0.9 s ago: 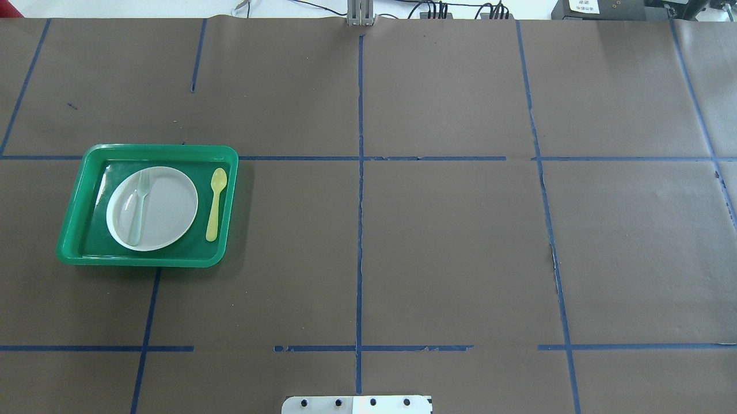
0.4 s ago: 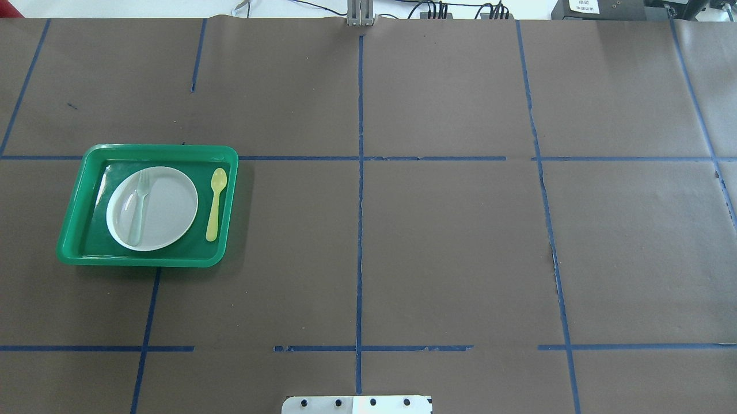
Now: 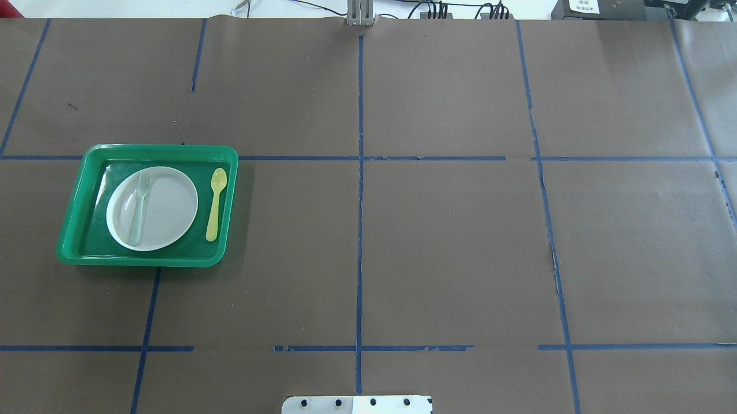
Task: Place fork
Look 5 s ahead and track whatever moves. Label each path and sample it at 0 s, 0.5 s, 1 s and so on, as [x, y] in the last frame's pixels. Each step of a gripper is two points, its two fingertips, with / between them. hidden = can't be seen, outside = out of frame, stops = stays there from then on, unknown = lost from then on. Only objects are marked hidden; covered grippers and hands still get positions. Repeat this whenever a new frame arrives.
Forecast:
pale green plastic fork: [139, 207] [139, 207] [139, 207] [139, 207] [139, 207] [139, 207] [139, 207] [139, 207] [139, 207] [135, 197] [114, 197]
robot's left gripper: outside outside outside [47, 165]/[88, 168] [116, 193]/[156, 196] [124, 201]/[160, 205] [128, 203]/[153, 206] [129, 204]/[150, 206] [136, 205]/[143, 206] [136, 196]/[142, 197] [102, 189]/[108, 190]

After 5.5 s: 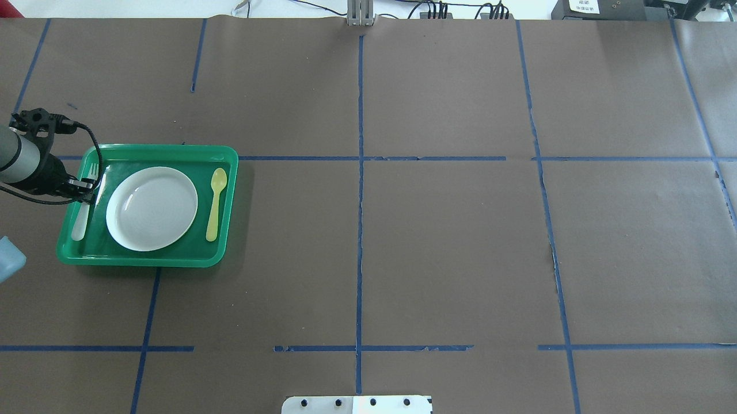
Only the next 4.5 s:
robot's left gripper: [83, 197]/[90, 198] [85, 199]/[91, 200] [87, 199]/[94, 199] [90, 198]/[97, 198] [81, 194]/[109, 197] [76, 178]/[116, 181] [33, 144]/[75, 150] outside outside outside

